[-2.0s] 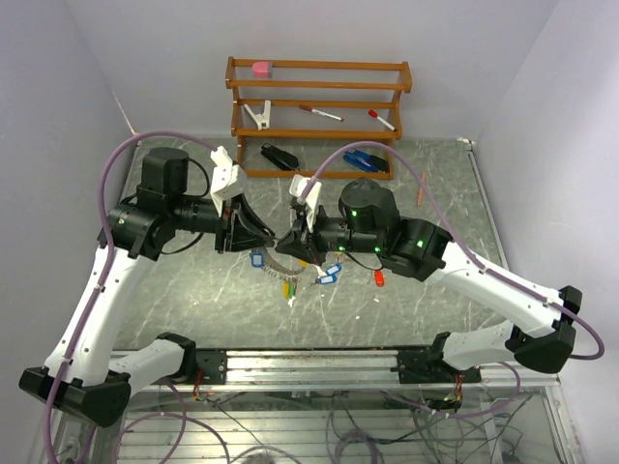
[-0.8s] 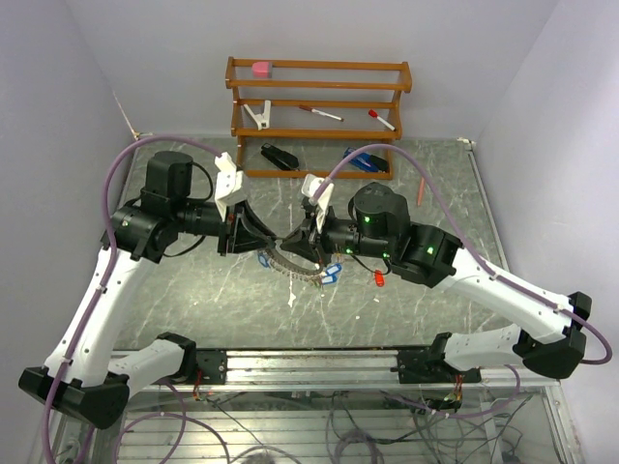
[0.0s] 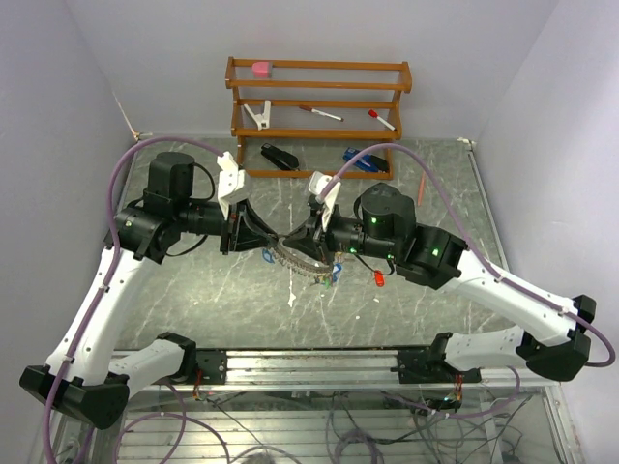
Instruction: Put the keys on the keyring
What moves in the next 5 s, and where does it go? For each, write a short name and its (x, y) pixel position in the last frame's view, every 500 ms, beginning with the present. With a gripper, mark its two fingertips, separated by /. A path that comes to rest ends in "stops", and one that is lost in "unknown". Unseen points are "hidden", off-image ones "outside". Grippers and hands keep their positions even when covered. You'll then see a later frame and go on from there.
robot's left gripper: (275, 237)/(275, 240) (274, 233)/(274, 236) (269, 233)/(269, 234) (272, 229)/(272, 229) (273, 229)/(273, 229) (271, 236)/(271, 241) (268, 243)/(267, 253) (262, 223)/(264, 235) (266, 226)/(268, 239) (273, 222)/(274, 239) (276, 221)/(275, 240)

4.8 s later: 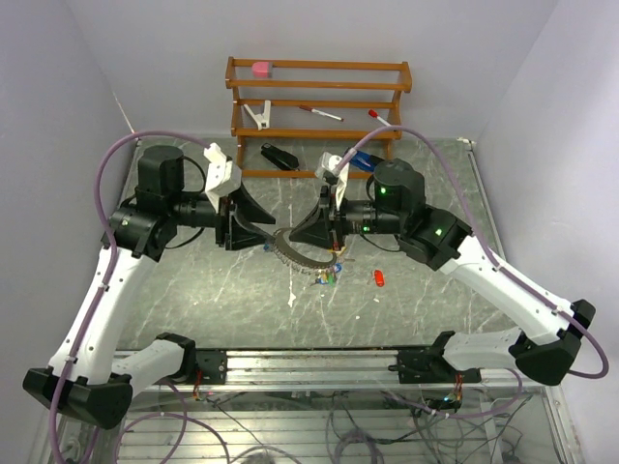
large keyring with yellow handle: (305, 250) (304, 252) (299, 256) (300, 254) (299, 251) (297, 247) (296, 247) (292, 253) (285, 261) (283, 270) (284, 273)
key with blue tag: (269, 245) (269, 250) (264, 258) (266, 253) (264, 246) (261, 240) (263, 237) (263, 240) (259, 249) (257, 255) (257, 257)
robot's left gripper: (275, 222)/(275, 240) (276, 223)/(275, 242) (276, 228)/(276, 247) (275, 238)/(275, 246) (275, 235)/(275, 238) (274, 226)/(275, 229) (274, 222)/(274, 222) (275, 226)/(275, 226) (268, 239)/(268, 239) (270, 246)/(270, 246) (271, 248)/(271, 248)
robot's right gripper: (289, 236)/(290, 234) (287, 239)/(288, 237) (282, 245)/(283, 243) (283, 240)/(284, 238) (285, 235)/(286, 233) (287, 229)/(288, 226) (288, 225)/(289, 222) (293, 237)/(300, 222) (314, 212)/(328, 192) (281, 234)/(284, 223) (275, 240)/(278, 229)

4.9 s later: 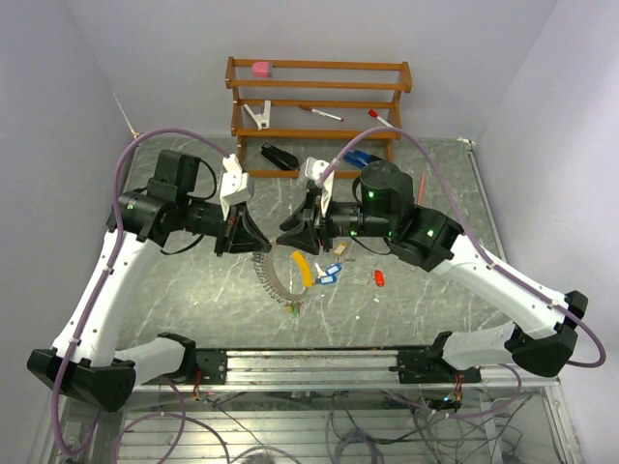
robot's right gripper: (276, 239)/(279, 228) (270, 245)/(272, 235) stops

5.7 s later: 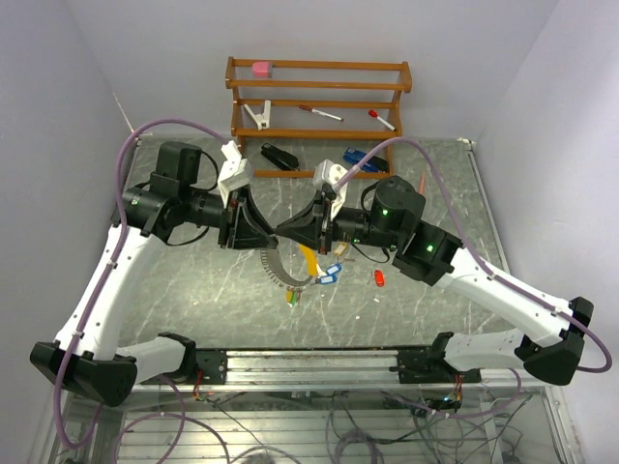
large keyring with yellow handle: (288, 261) (289, 260) (290, 257) (289, 256) (289, 260) (288, 262) (288, 263) (279, 271) (275, 271) (275, 281) (276, 281)
robot's left gripper: (278, 238)/(278, 245) (280, 238)/(280, 241) (280, 232)/(277, 250) (283, 223)/(281, 240) (282, 230)/(282, 232) (283, 229)/(283, 231) (282, 231)/(282, 232) (275, 244)/(275, 245) (273, 246)/(273, 247) (273, 256)/(273, 256) (274, 255)/(274, 255)
robot's right gripper: (275, 229)/(276, 228) (276, 226)/(277, 224) (278, 225)/(278, 223) (277, 226)/(278, 225) (278, 223)/(278, 221) (280, 221)/(280, 219) (296, 208)/(304, 194) (310, 196)/(331, 181) (340, 227)/(368, 222) (359, 267)/(383, 264) (367, 272)/(383, 269)

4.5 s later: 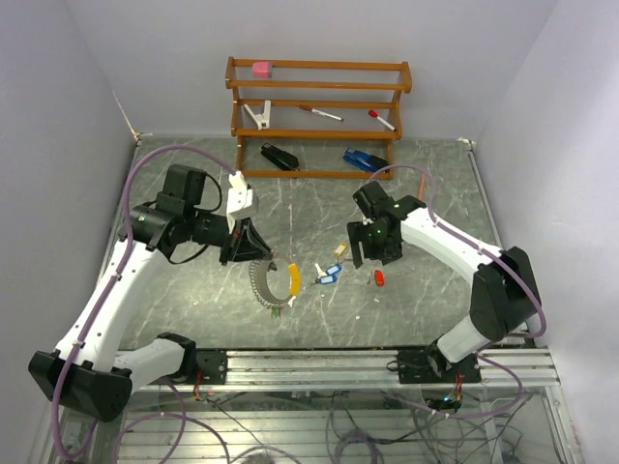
key with red tag: (378, 277) (378, 277) (378, 278) (379, 279) (378, 279) (378, 279) (378, 279) (378, 279) (376, 277) (354, 237) (331, 222)
robot's right gripper: (357, 265)/(382, 263) (366, 271)/(383, 269) (371, 272)/(380, 270) (374, 273)/(379, 272) (373, 269)/(375, 269) (373, 268)/(378, 266) (372, 268)/(379, 266) (374, 270)/(378, 269) (375, 269)/(376, 269) (353, 232)/(354, 232) (335, 211)/(336, 210)

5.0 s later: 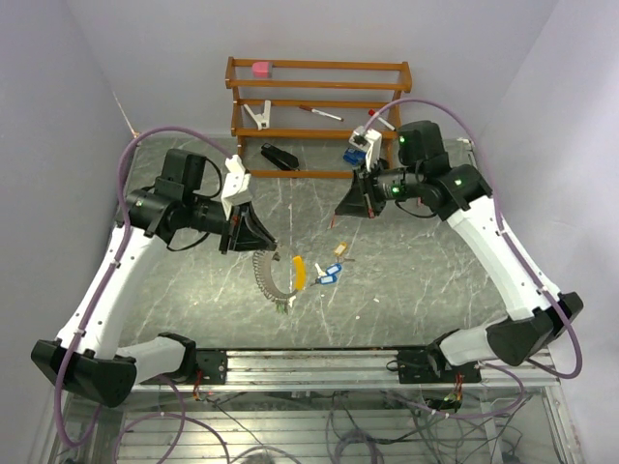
large keyring with yellow handle: (279, 274) (277, 294) (282, 299) (283, 302) (281, 298) (281, 295) (281, 295) (281, 296) stops
key with blue tag: (276, 256) (275, 276) (284, 275) (286, 275) (283, 274) (279, 274) (278, 276) (278, 276) stops
key with red tag: (333, 220) (301, 245) (294, 270) (297, 273) (298, 274) (299, 269) (298, 268) hidden hidden hidden (295, 274)
robot's left gripper: (277, 246)/(277, 246) (276, 264)/(276, 264) (282, 266)/(282, 266) (283, 268)/(283, 268) (283, 265)/(283, 265) (284, 262)/(284, 262) (284, 261)/(284, 261) (283, 262)/(283, 262) (282, 264)/(282, 264) stops
robot's right gripper: (336, 211)/(336, 211) (304, 232)/(304, 231) (291, 261)/(292, 260) (294, 263)/(294, 261) (295, 269)/(295, 267) (296, 263)/(296, 261) (294, 263)/(295, 262) (290, 263)/(290, 261) stops

